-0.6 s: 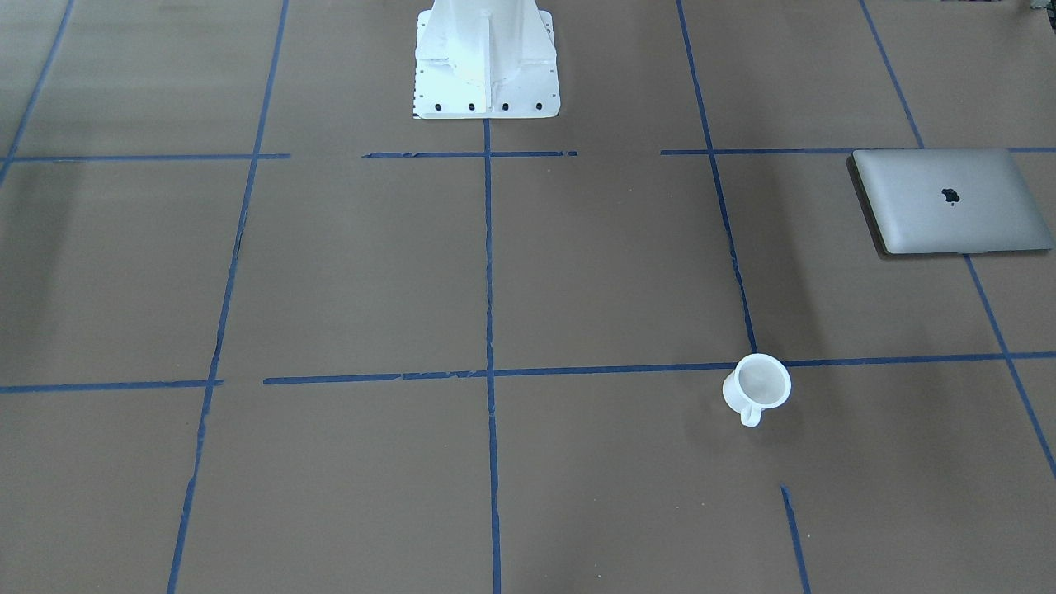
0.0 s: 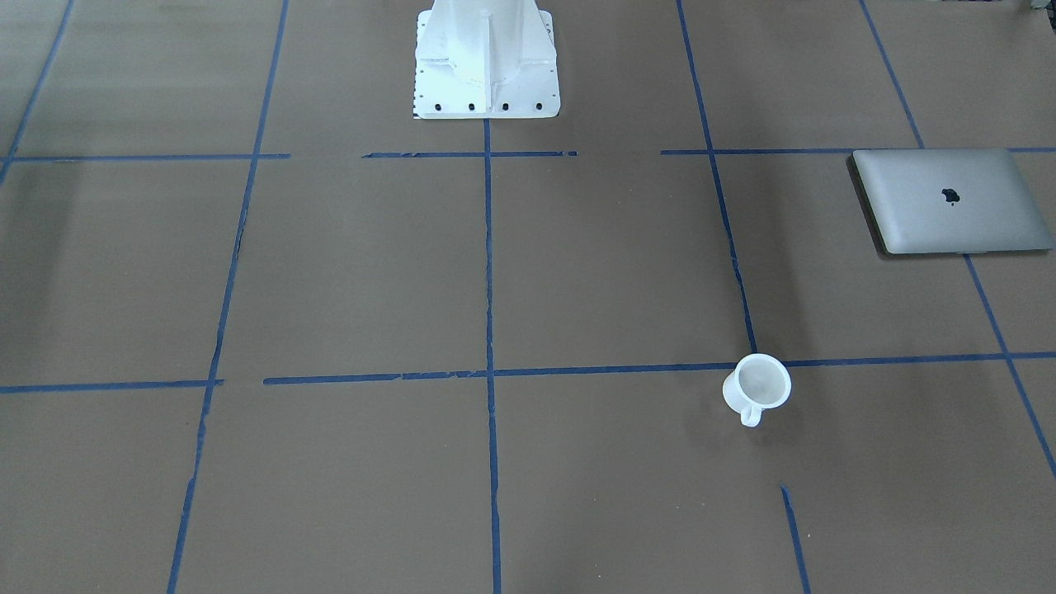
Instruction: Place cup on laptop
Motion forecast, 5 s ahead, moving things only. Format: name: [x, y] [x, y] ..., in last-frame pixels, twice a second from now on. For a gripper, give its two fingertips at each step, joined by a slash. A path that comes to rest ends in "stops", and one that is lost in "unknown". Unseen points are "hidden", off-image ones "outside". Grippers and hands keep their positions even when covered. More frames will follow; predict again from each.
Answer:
white cup with handle: [757, 386] [757, 386] [757, 386] [757, 386] [757, 386] [757, 386] [757, 386] [757, 386] [786, 375] [849, 350] [900, 305]
robot's left gripper: outside outside [1046, 289]/[973, 268] [894, 313]/[826, 292] [838, 387]/[769, 367] [801, 419]/[737, 406] [778, 423]/[718, 412] [766, 424]/[717, 415] [769, 433]/[758, 431] [836, 417]/[825, 417] [927, 338]/[916, 338]

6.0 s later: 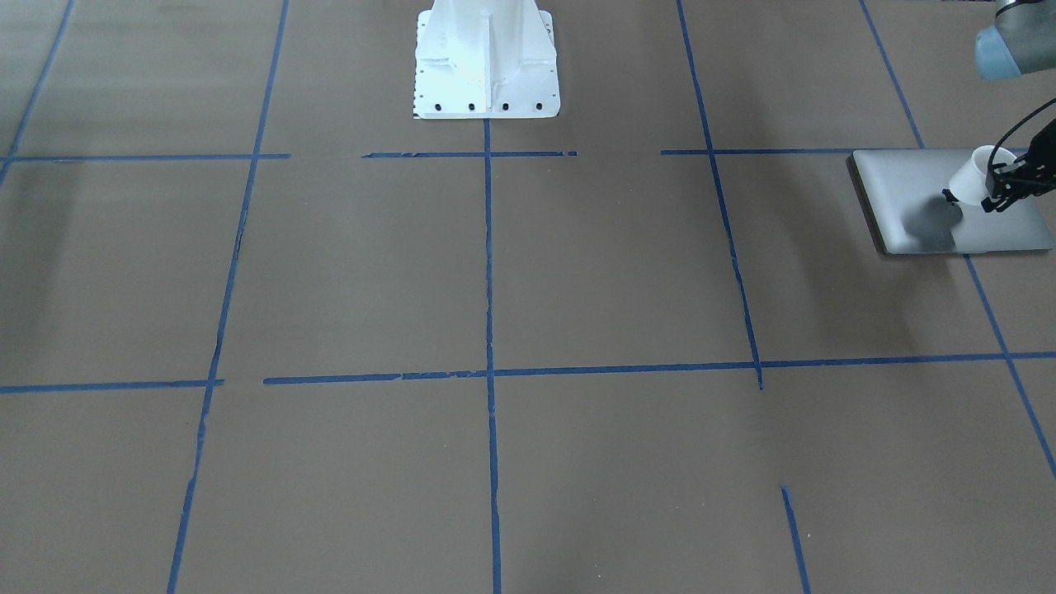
robot's left gripper: [992, 209]/[983, 209] [992, 203]/[984, 204] [991, 205]/[983, 206] [990, 209]/[980, 210] [1007, 217]/[963, 218] [1040, 244]/[987, 238] outside outside outside stops

